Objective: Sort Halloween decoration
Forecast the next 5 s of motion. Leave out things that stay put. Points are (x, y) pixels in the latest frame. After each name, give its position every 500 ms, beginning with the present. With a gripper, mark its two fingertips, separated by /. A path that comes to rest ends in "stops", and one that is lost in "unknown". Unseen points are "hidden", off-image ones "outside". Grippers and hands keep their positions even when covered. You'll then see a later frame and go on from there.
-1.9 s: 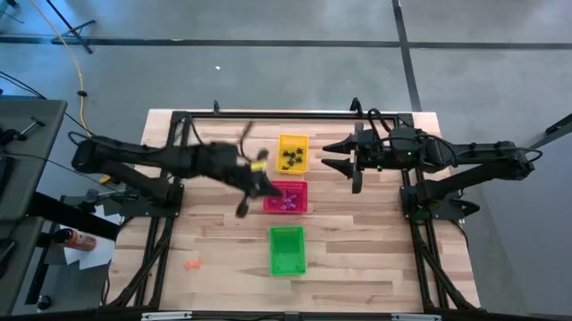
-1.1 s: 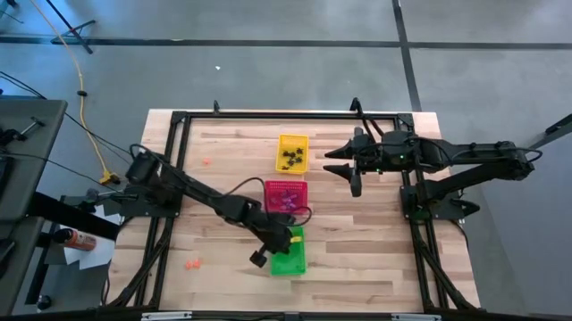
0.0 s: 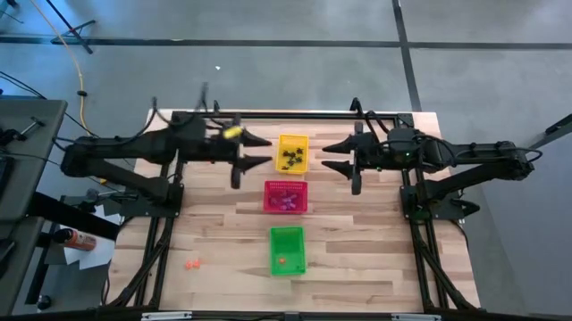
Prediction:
small orange pumpkin: hidden hidden hidden hidden hidden hidden hidden hidden hidden (319, 156) (307, 161)
robot's left gripper: (272, 144)/(273, 157) (272, 151)/(272, 163) (271, 150)/(271, 162) (271, 150)/(271, 161) (271, 150)/(271, 161) (271, 151)/(271, 161) (271, 151)/(271, 161) (262, 146)/(262, 157) stops
robot's right gripper: (322, 162)/(324, 150) (322, 163)/(323, 151) (322, 163)/(323, 151) (336, 140)/(343, 135) (349, 136)/(357, 134) (347, 147)/(354, 144) (348, 147)/(353, 145) (347, 143)/(348, 143) (338, 154)/(338, 154) (326, 158)/(326, 158) (302, 164)/(302, 164)

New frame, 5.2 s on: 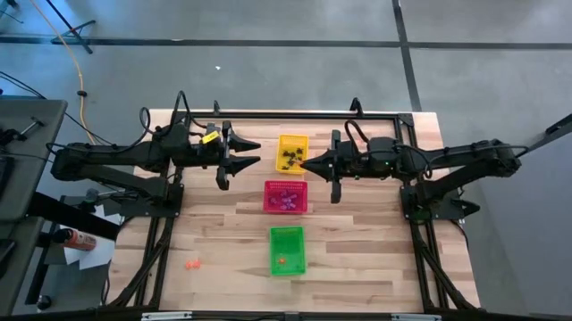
small orange pumpkin: (300, 164) (301, 165) (301, 167) (302, 171) (298, 197) (290, 228) hidden hidden hidden (290, 238) (290, 238)
robot's right gripper: (301, 165)/(301, 165) (301, 165)/(301, 165) (301, 167)/(301, 167) (302, 166)/(302, 166) (298, 200)/(298, 200) (294, 241)/(294, 241) (293, 248)/(293, 248) (292, 249)/(289, 238) (316, 201)/(314, 188) (332, 182)/(335, 173) (328, 158)/(331, 147)

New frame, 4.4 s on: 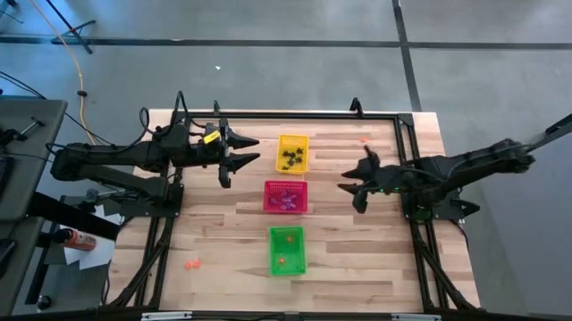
robot's left gripper: (259, 143)/(260, 154) (260, 144)/(260, 155) (259, 141)/(260, 153) (244, 199)/(243, 209) (201, 268)/(200, 278) (198, 264)/(198, 275) (200, 268)/(200, 269) (217, 245)/(217, 245) (203, 256)/(204, 264) (194, 260)/(198, 271) (196, 262)/(197, 264)
robot's right gripper: (339, 184)/(343, 175) (329, 155)/(332, 145) (328, 159)/(330, 148) (328, 159)/(331, 148) (328, 157)/(332, 147) (328, 160)/(332, 150) stops

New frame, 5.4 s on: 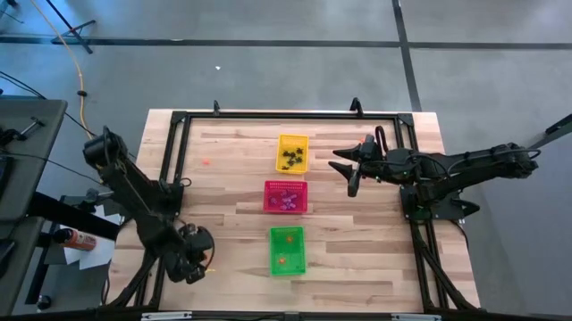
robot's left gripper: (206, 258)/(206, 258) (211, 256)/(212, 260) (210, 256)/(208, 270) (211, 256)/(211, 260) (212, 260)/(212, 260) (240, 221)/(240, 221) (272, 177)/(272, 177) (281, 162)/(281, 162) (281, 162)/(281, 162) (293, 204)/(293, 204) (296, 253)/(296, 253)

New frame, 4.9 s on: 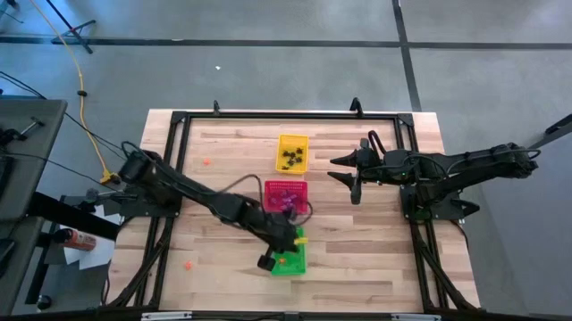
robot's left gripper: (298, 250)/(298, 250) (293, 252)/(293, 252) (293, 247)/(290, 253) (285, 173)/(286, 185) (265, 163)/(266, 174) (264, 162)/(263, 174) (264, 162)/(263, 174) (264, 162)/(264, 174) (264, 162)/(264, 173) (263, 159)/(264, 170) (263, 157)/(264, 167)
robot's right gripper: (328, 172)/(331, 162) (328, 172)/(331, 162) (328, 172)/(331, 161) (328, 171)/(331, 161) (327, 169)/(328, 159) (324, 172)/(325, 161) (324, 173)/(325, 162) (324, 173)/(325, 162) (327, 132)/(334, 127) (354, 133)/(362, 133) (360, 136)/(368, 138)

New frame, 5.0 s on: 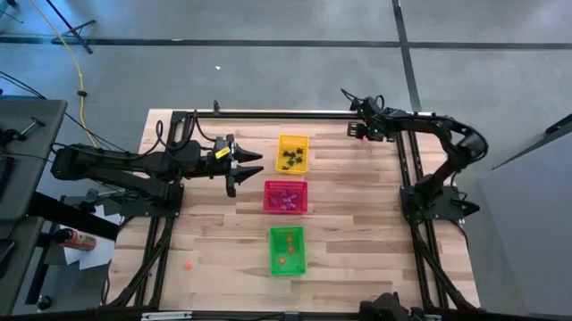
small orange pumpkin: (363, 139) (363, 139) hidden hidden hidden (319, 149) (314, 167) (312, 175) (307, 177) (298, 181) (295, 182)
robot's left gripper: (263, 157)/(264, 167) (263, 158)/(264, 168) (263, 159)/(264, 169) (252, 150)/(254, 161) (248, 146)/(250, 157) (251, 153)/(251, 164) (266, 166)/(265, 177) (267, 166)/(267, 178) (268, 166)/(268, 178) (293, 175)/(292, 188) (298, 178)/(296, 190)
robot's right gripper: (360, 136)/(368, 138) (359, 139)/(367, 140) (363, 140)/(364, 140) (361, 125)/(361, 125) (340, 120)/(340, 120) (314, 156)/(314, 156) (311, 172)/(311, 172) (311, 175)/(311, 175) (311, 175)/(311, 175) (296, 181)/(296, 181) (295, 180)/(295, 180)

